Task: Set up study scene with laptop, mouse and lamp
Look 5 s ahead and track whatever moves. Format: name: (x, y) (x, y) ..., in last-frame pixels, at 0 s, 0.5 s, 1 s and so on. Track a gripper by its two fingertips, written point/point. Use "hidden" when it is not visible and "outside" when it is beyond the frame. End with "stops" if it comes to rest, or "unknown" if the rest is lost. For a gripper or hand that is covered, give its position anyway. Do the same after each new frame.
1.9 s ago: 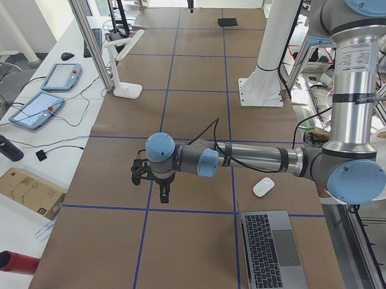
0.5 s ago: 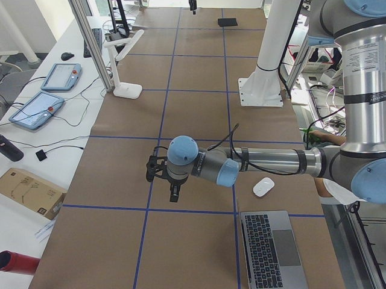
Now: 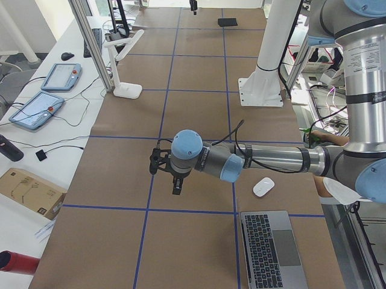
robot's left gripper: (176, 189)/(179, 168) (179, 187)/(183, 166) (180, 192)/(182, 171) (185, 210)/(182, 188) (212, 234)/(197, 211) (254, 236)/(232, 219) (262, 238)/(236, 228) (262, 246)/(236, 240) (259, 246)/(234, 243) (260, 246)/(235, 244) (255, 240)/(230, 238)

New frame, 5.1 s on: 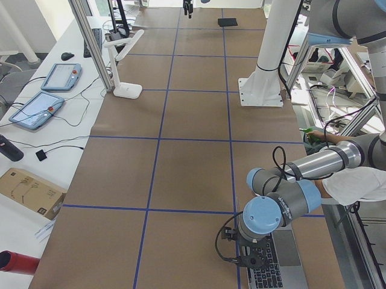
grey laptop: (265, 250) (265, 250) (248, 239) (221, 221) (194, 204) (173, 163) (166, 132) (166, 114) (167, 96) (165, 95) (163, 96)
robot's left gripper: (255, 240)/(230, 238) (256, 243)/(233, 241) (244, 239)/(240, 239) (224, 225)/(223, 225) (181, 189)/(180, 189) (154, 135)/(153, 135) (157, 89)/(156, 88) (160, 66)/(159, 66) (154, 66)/(153, 66) (150, 68)/(149, 68) (148, 71)/(147, 71)

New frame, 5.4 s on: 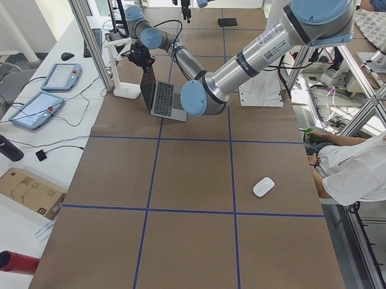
robot's left gripper: (146, 72)/(145, 72) (148, 73)/(143, 73) (160, 73)/(144, 70) (174, 82)/(158, 77) (188, 106)/(176, 95) (189, 136)/(185, 120) (185, 157)/(188, 139) stops
robot's right gripper: (188, 23)/(185, 19) (188, 23)/(185, 19) (188, 23)/(185, 19) (188, 22)/(185, 18) (193, 21)/(190, 18) (204, 21)/(200, 19) (212, 23)/(207, 22) (218, 24)/(212, 25) (224, 27)/(218, 28) (225, 26)/(219, 28) (226, 22)/(220, 24)

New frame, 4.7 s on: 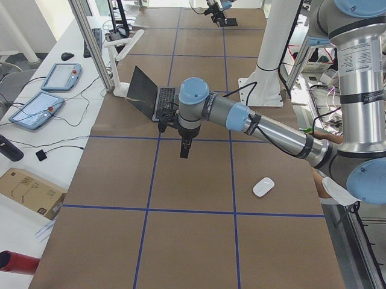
robot's right gripper: (226, 24)/(219, 27) (224, 18)/(218, 21) (217, 14)/(211, 18) (219, 15)/(214, 19) stops

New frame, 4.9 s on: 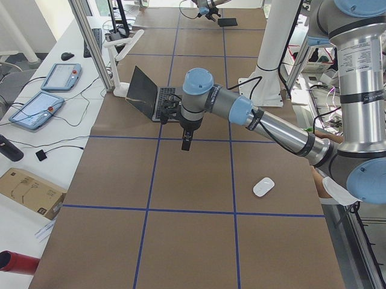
black mouse pad: (227, 22) (227, 22) (227, 22) (227, 22) (227, 22) (227, 22) (227, 22) (221, 22) (211, 24) (199, 27) (189, 32)
robot's left gripper: (185, 149)/(188, 131) (187, 148)/(190, 129) (187, 148)/(190, 129) (187, 147)/(191, 128) (187, 146)/(191, 127) (188, 145)/(191, 127) (189, 145)/(192, 127) (191, 147)/(194, 128) (193, 151)/(195, 132) (193, 155)/(195, 136) (193, 160)/(194, 140)
robot's right gripper: (220, 16)/(215, 20) (223, 16)/(218, 20) (223, 16)/(219, 20) (224, 16)/(219, 20) (224, 18)/(220, 21) (224, 19)/(222, 20) (222, 20)/(222, 20) (219, 19)/(219, 19) (209, 14)/(209, 14) (197, 15)/(197, 15) (188, 28)/(188, 28)

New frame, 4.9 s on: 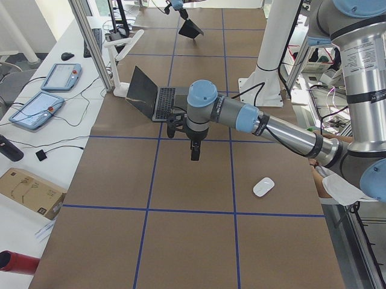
black mouse pad: (190, 30) (187, 38) (183, 47) (180, 55) (175, 59) (173, 62) (174, 65) (175, 67) (177, 68) stops
robot's right gripper: (190, 23)/(190, 23) (184, 38)/(184, 38) (180, 48)/(180, 48) (173, 51)/(173, 51) (168, 54)/(168, 54) (167, 58)/(167, 58) (169, 62)/(169, 62) (168, 65)/(168, 65) (167, 66)/(167, 66) (166, 66)/(167, 66) (163, 63)/(165, 64)

